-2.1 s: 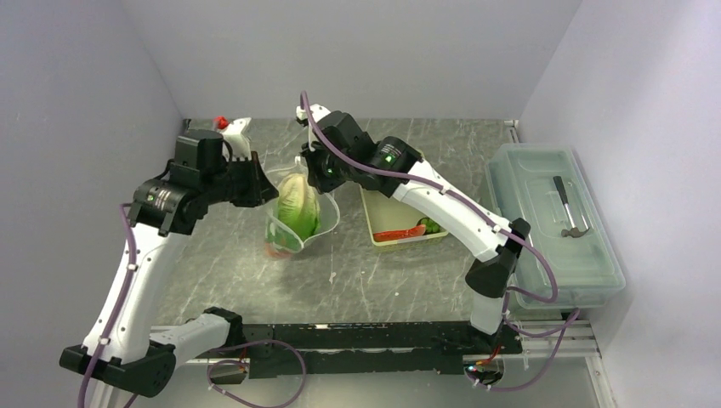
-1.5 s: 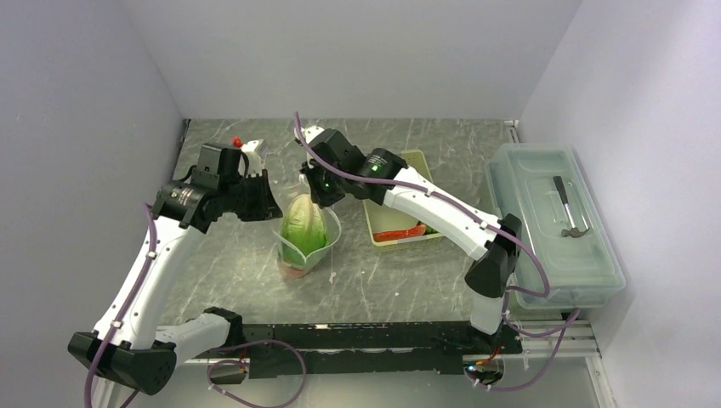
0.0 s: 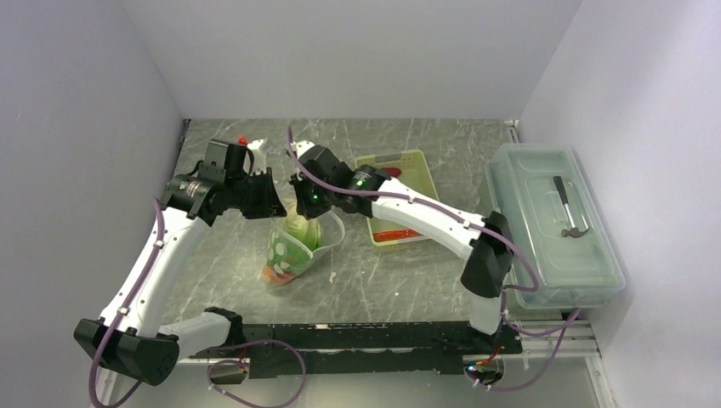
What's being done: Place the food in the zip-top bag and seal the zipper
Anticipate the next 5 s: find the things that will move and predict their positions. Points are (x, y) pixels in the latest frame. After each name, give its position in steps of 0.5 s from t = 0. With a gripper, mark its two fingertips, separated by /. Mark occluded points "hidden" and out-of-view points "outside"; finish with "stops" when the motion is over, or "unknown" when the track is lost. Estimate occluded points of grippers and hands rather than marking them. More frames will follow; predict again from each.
clear polka-dot zip-top bag: (301, 243) (292, 248) (287, 251) (301, 246) (300, 239) stops
robot's right gripper: (300, 211)/(300, 211) (296, 221)/(296, 221) (295, 218)/(295, 218) (304, 206)/(304, 206) (350, 195)/(355, 192) (396, 212)/(411, 205) (407, 223)/(424, 213) (408, 224)/(423, 213) (412, 226)/(425, 216) (413, 231)/(425, 221) (417, 231)/(419, 229)

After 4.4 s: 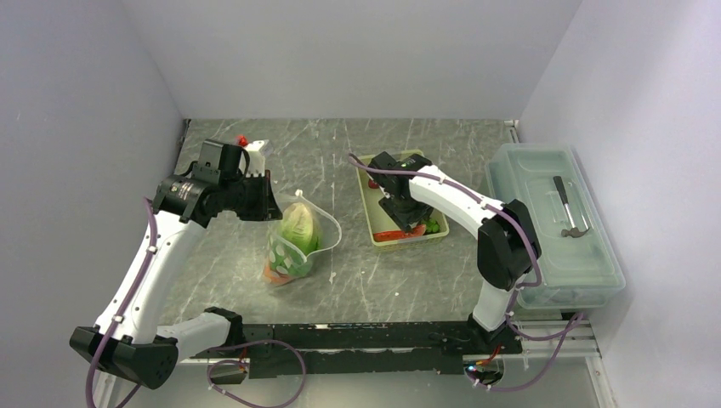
red watermelon slice: (399, 233) (398, 233) (398, 232) (398, 231) (397, 230) (395, 217) (391, 199) (388, 181) (351, 181) (326, 179) (316, 183)
dark red sweet potato: (385, 177) (385, 177) (385, 177) (385, 177) hidden hidden hidden (401, 177) hidden hidden hidden
robot's left gripper: (282, 216)/(282, 216) (282, 216)/(282, 216) (282, 217)/(282, 217) (282, 217)/(282, 217) (282, 218)/(282, 218) (282, 219)/(282, 219) (281, 219)/(281, 219) (282, 219)/(282, 219) (283, 214)/(283, 214) (284, 212)/(284, 212) (292, 205)/(292, 205)
robot's right gripper: (413, 231)/(426, 220) (415, 232)/(420, 227) (419, 231)/(421, 230) (399, 227)/(409, 221) (388, 229)/(401, 222) (394, 226)/(397, 224) (400, 209)/(402, 208) (394, 180)/(396, 180) (350, 171)/(352, 170) (326, 172)/(328, 171) (317, 171)/(319, 171)

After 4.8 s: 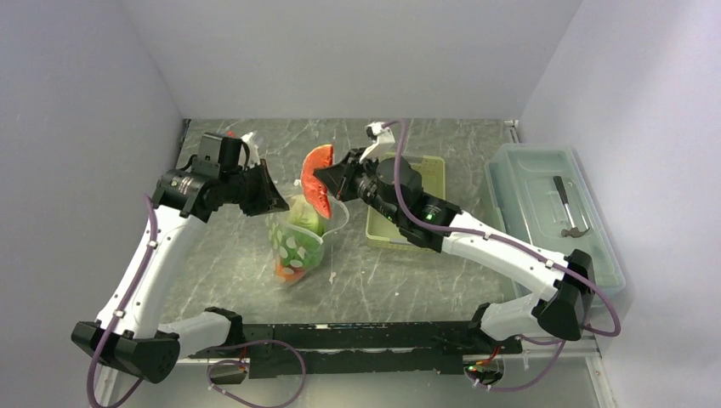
orange fruit: (290, 269) (296, 269) (298, 270) (291, 271) (288, 270) (295, 273) (298, 274) (299, 277) (301, 280) (300, 273) (281, 265)
red watermelon slice: (317, 180) (315, 187) (313, 196) (310, 208) (304, 212) (307, 213) (313, 218) (316, 220) (319, 220) (317, 217) (310, 221)
robot's left gripper: (288, 207)/(288, 207) (298, 204)/(298, 204) (294, 204)/(294, 204) (295, 204)/(295, 204) (295, 205)/(295, 205) (293, 206)/(293, 206) (297, 209)/(297, 209) (300, 212)/(300, 212) (301, 215)/(301, 215) (303, 211)/(303, 211) (303, 209)/(303, 209)
robot's right gripper: (319, 171)/(321, 171) (315, 176)/(316, 176) (314, 185)/(316, 185) (311, 197)/(313, 197) (294, 203)/(304, 204) (295, 202)/(309, 203) (307, 196)/(324, 195) (313, 196)/(327, 193) (321, 196)/(322, 195) (323, 191)/(325, 191) (317, 198)/(319, 199)

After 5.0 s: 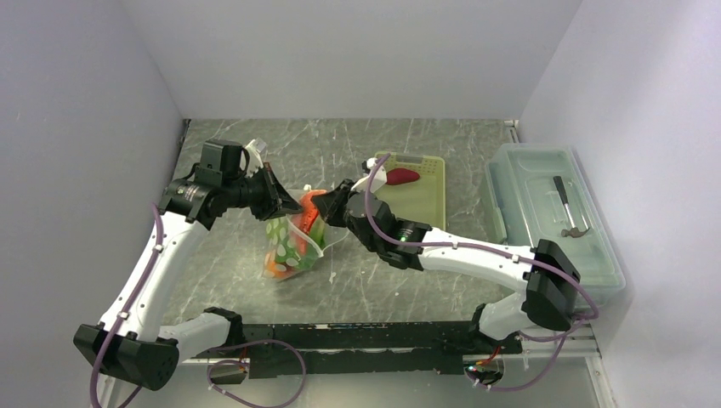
clear polka-dot zip-top bag: (299, 234) (300, 244) (291, 257) (296, 270) (298, 256) (302, 238) (306, 238) (307, 235) (304, 230) stops
green and white cabbage: (303, 234) (309, 237) (304, 244) (310, 256) (310, 245) (313, 232) (315, 232) (312, 228) (306, 222) (301, 224) (301, 226)
orange fruit: (279, 264) (301, 275) (301, 287) (315, 301) (302, 290) (292, 274) (306, 277) (305, 274) (296, 269) (293, 273) (291, 274)
light green round fruit: (279, 232) (280, 246) (270, 267) (279, 287) (281, 263) hidden (287, 247) (286, 245) hidden hidden hidden
red watermelon slice: (310, 222) (309, 215) (298, 221) (295, 239) (293, 248) (291, 249) (298, 253) (296, 249) (288, 244) (285, 249) (283, 251)
robot's left gripper: (302, 209)/(302, 209) (303, 208)/(303, 208) (308, 209)/(308, 209) (305, 214)/(305, 214) (306, 213)/(306, 213) (306, 212)/(306, 212) (302, 211)/(302, 211) (300, 211)/(300, 211) (294, 210)/(294, 210) (289, 214)/(289, 214) (287, 215)/(287, 215)
robot's right gripper: (317, 197)/(319, 198) (323, 186)/(326, 187) (306, 197)/(309, 198) (301, 217)/(303, 216) (297, 236)/(299, 235) (293, 239)/(304, 234) (320, 211)/(334, 205) (372, 195)/(392, 190) (401, 208)/(426, 203) (406, 220)/(434, 216) (408, 231)/(436, 226)

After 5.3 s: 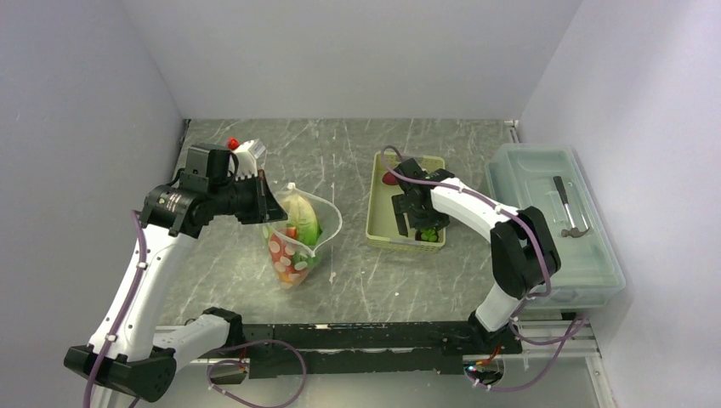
clear polka-dot zip-top bag: (299, 233) (299, 234) (299, 235) (300, 236) (301, 236) (303, 237) (303, 240) (299, 242) (279, 253) (281, 254) (293, 251)
green and white cabbage: (301, 227) (300, 228) (300, 228) (301, 229) (303, 230) (306, 232) (306, 234) (303, 234) (291, 241) (295, 242) (305, 239)
orange fruit: (291, 274) (289, 275) (289, 275) (290, 275) (291, 275) (294, 277) (293, 278) (289, 277) (277, 285) (284, 286) (297, 284)
light green round fruit: hidden hidden hidden hidden hidden hidden hidden hidden (250, 252) (259, 252) (272, 250)
dark mangosteen with green cap: (427, 234) (427, 234) (424, 231) (409, 204) (365, 196) (331, 196) (310, 203) (301, 210) (294, 214) (300, 217) (311, 219)
robot's left gripper: (287, 216)/(287, 216) (286, 216)/(286, 216) (286, 216)/(286, 216) (287, 217)/(287, 217) (289, 217)/(289, 217) (292, 217)/(292, 217) (294, 217)/(294, 217) (290, 217)/(290, 217) (291, 220)/(291, 220) (298, 217)/(298, 217) (308, 212)/(308, 212)
robot's right gripper: (409, 234)/(437, 228) (412, 239)/(439, 233) (414, 238)/(435, 232) (400, 202)/(423, 198) (357, 196)/(379, 188) (322, 198)/(341, 187) (301, 206)/(319, 196) (292, 213)/(310, 204) (283, 229)/(300, 220) (293, 223)/(311, 214) (311, 211)/(331, 202)

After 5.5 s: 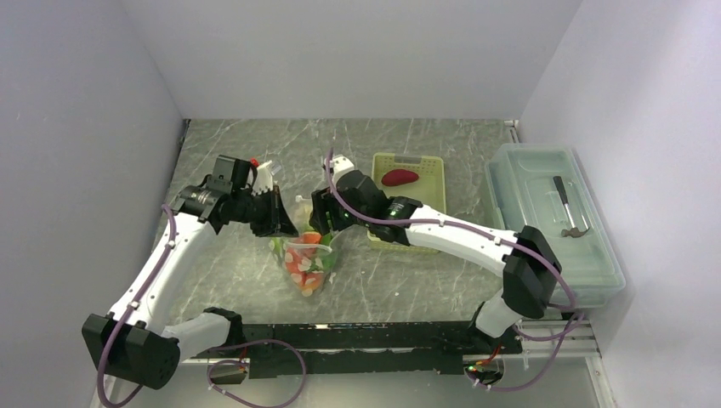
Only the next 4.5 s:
clear polka-dot zip-top bag: (304, 248) (302, 248) (298, 251) (297, 251) (296, 250) (296, 249) (296, 249) (296, 247) (301, 223) (305, 231)
green and white cabbage: (314, 237) (312, 236) (309, 238) (307, 239) (306, 239) (306, 239) (306, 239) (305, 237) (297, 216) (309, 223)
orange fruit: (310, 282) (309, 282) (306, 284) (306, 285) (305, 285) (305, 285) (305, 285) (304, 285) (305, 260) (318, 265)
light green round fruit: (284, 249) (281, 250) (275, 251) (273, 251) (273, 251) (272, 251) (271, 251) (269, 252) hidden hidden
red watermelon slice: (302, 258) (299, 257) (297, 259) (297, 259) (296, 259) (296, 259) (295, 259) (294, 259) (286, 243) (292, 247)
dark mangosteen with green cap: (320, 221) (306, 216) (301, 217) (312, 217) (317, 216) (318, 216) (318, 216) (318, 217) (322, 208) (327, 230)
robot's left gripper: (297, 234)/(297, 234) (291, 237)/(291, 237) (289, 236)/(289, 236) (289, 236)/(289, 236) (288, 236)/(288, 236) (289, 235)/(289, 235) (288, 235)/(288, 235) (287, 235)/(287, 235) (268, 212)/(268, 212) (269, 221)/(269, 221)
robot's right gripper: (312, 221)/(332, 212) (297, 217)/(316, 207) (291, 221)/(310, 210) (290, 217)/(314, 202) (305, 205)/(330, 192) (329, 204)/(345, 198) (332, 209)/(340, 205) (332, 206)/(332, 206) (335, 189)/(335, 189) (337, 196)/(337, 196)

